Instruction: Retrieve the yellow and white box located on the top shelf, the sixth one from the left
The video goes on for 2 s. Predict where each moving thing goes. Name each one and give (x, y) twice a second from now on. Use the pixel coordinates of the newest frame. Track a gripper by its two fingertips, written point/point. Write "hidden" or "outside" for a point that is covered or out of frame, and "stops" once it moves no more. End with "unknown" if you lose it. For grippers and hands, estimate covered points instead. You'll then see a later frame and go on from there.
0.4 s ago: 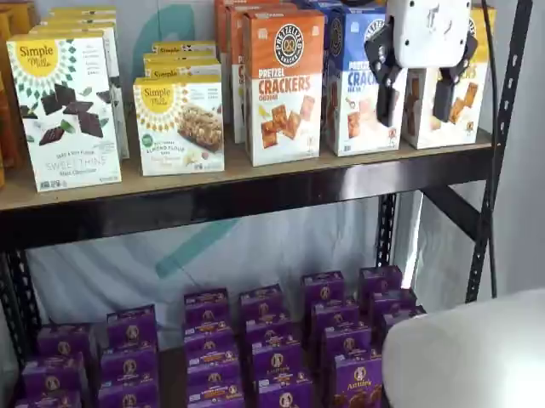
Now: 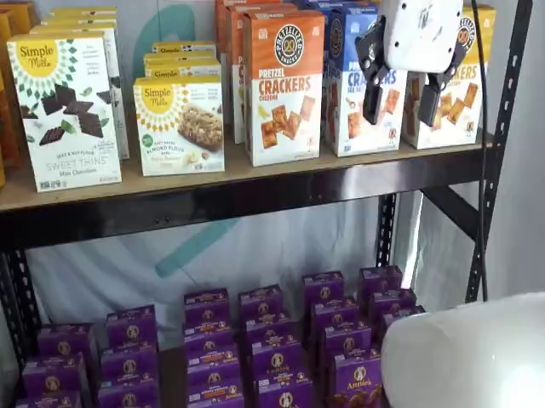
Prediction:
robot gripper: (371, 123)/(427, 125) (376, 124)/(431, 121) (391, 106)/(442, 99) (405, 89)/(453, 84) (419, 72)/(464, 68)

